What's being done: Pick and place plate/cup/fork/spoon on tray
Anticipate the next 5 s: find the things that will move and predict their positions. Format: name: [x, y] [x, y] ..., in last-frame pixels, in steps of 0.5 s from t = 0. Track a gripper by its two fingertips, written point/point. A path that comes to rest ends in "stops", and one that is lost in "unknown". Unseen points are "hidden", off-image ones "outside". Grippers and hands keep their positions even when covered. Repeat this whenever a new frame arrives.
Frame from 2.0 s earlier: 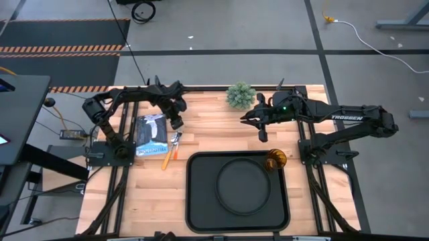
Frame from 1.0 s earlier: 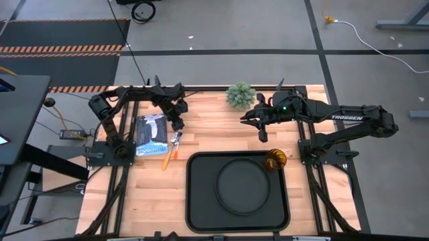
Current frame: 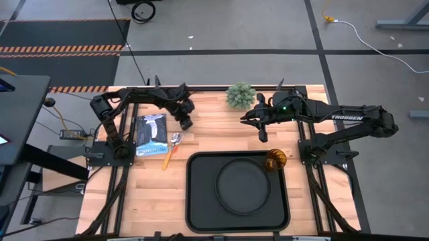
fork with orange handle: [180, 141] [193, 134] [198, 130] [202, 145] [206, 166] [210, 186] [211, 188] stops
robot's left gripper: [192, 125]/[192, 125] [200, 117]/[200, 117] [204, 112]/[204, 112] [211, 126]/[211, 127] [216, 149]/[216, 149] [213, 164]/[214, 164] [213, 170]/[213, 170] [214, 171]/[215, 171] [213, 169]/[217, 172] [203, 162]/[208, 167] [191, 148]/[194, 153]

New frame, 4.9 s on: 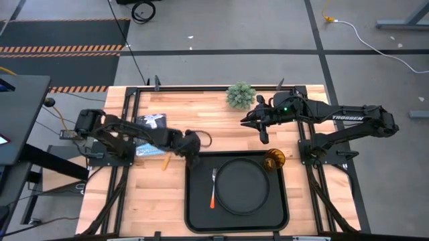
spoon with yellow-orange handle: [170, 151] [170, 151] [170, 151] [170, 152] [171, 152] [171, 153] [171, 153] [170, 154] [174, 151] [179, 145] [187, 144]
robot's left gripper: [193, 151]/[197, 156] [185, 133]/[187, 137] [177, 128]/[179, 130] [175, 132]/[176, 135] [174, 133]/[174, 136] [176, 136]/[176, 139] [177, 137]/[177, 140] [178, 140]/[179, 142] [181, 142]/[181, 142] [188, 136]/[188, 136] [194, 129]/[194, 129]

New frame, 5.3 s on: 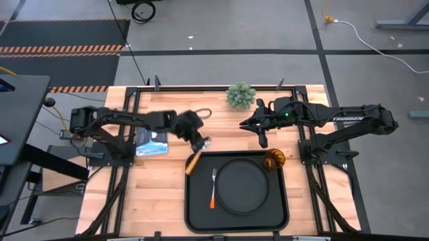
spoon with yellow-orange handle: [198, 156] [206, 172] [210, 180] [208, 184] [206, 187] [203, 187] [198, 188] stops
robot's left gripper: [204, 140]/[204, 140] [209, 155]/[209, 155] [213, 165]/[213, 165] [212, 166]/[212, 166] [206, 170]/[206, 170] [201, 170]/[203, 171] [199, 173]/[202, 175] [196, 174]/[197, 178] [193, 182]/[194, 186] [193, 186]/[194, 189] [194, 187]/[195, 189]

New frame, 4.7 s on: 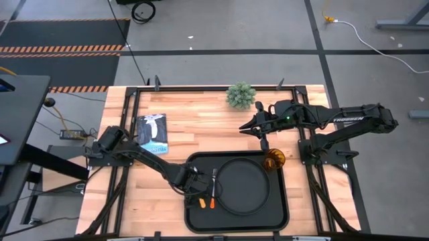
robot's left gripper: [194, 187]/[194, 189] [194, 186]/[194, 187] [197, 183]/[197, 184] [197, 183]/[197, 185] [197, 182]/[197, 184] [197, 175]/[197, 177] [198, 166]/[198, 171] [205, 168]/[205, 173] [197, 177]/[196, 181] [199, 183]/[198, 187] [200, 183]/[200, 188]

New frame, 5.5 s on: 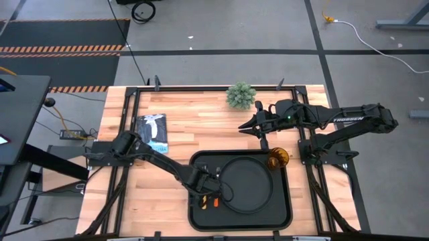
black round plate: [246, 185] [247, 185] [247, 185] [247, 185] [247, 185] [249, 187] [254, 192] stops
robot's left gripper: [203, 184]/[202, 189] [209, 183]/[208, 188] [210, 181]/[210, 186] [211, 181]/[211, 185] [220, 163]/[220, 168] [227, 158]/[227, 163] [233, 166]/[233, 171] [226, 166]/[225, 171] [215, 182]/[213, 187] [207, 168]/[207, 171] [202, 150]/[202, 151]
robot's right gripper: [239, 131]/[239, 128] [239, 131]/[239, 128] [239, 131]/[239, 128] [245, 136]/[245, 133] [245, 139]/[245, 136] [244, 137]/[244, 134] [244, 137]/[243, 134] [244, 137]/[243, 134] [244, 137]/[244, 134] [249, 135]/[249, 132] [258, 131]/[258, 129]

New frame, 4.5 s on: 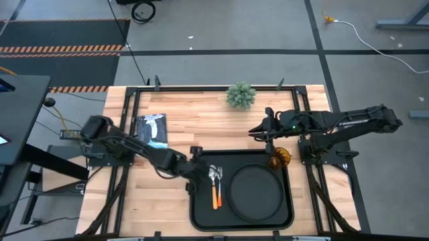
robot's left gripper: [207, 168]/[207, 171] [202, 150]/[202, 151] [184, 132]/[184, 133] [166, 122]/[166, 122] [161, 122]/[161, 123] [162, 125]/[162, 125] [163, 128]/[163, 128] [166, 132]/[166, 133] stops
robot's right gripper: [249, 135]/[249, 132] [258, 131]/[258, 129] [269, 127]/[269, 124] [282, 123]/[282, 120] [284, 115]/[284, 113] [281, 116]/[281, 113] [283, 107]/[283, 105] stops

